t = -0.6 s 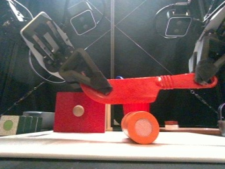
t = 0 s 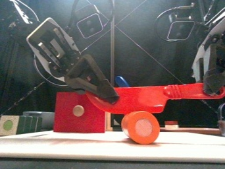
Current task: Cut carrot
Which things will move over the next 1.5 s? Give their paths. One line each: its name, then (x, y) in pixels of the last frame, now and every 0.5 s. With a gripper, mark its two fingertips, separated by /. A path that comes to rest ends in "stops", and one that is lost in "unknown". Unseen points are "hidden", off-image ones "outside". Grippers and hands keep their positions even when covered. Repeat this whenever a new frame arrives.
red toy knife: (152, 98) (151, 104) (150, 110) (147, 120)
orange toy carrot: (140, 127) (140, 127) (137, 128) (148, 127)
robot's left gripper: (113, 99)/(112, 98) (112, 107)/(111, 106) (109, 115)/(108, 114) (107, 124)/(106, 123)
robot's right gripper: (215, 89)/(214, 91) (212, 95)/(210, 96) (207, 106)/(205, 106) (206, 112)/(204, 113)

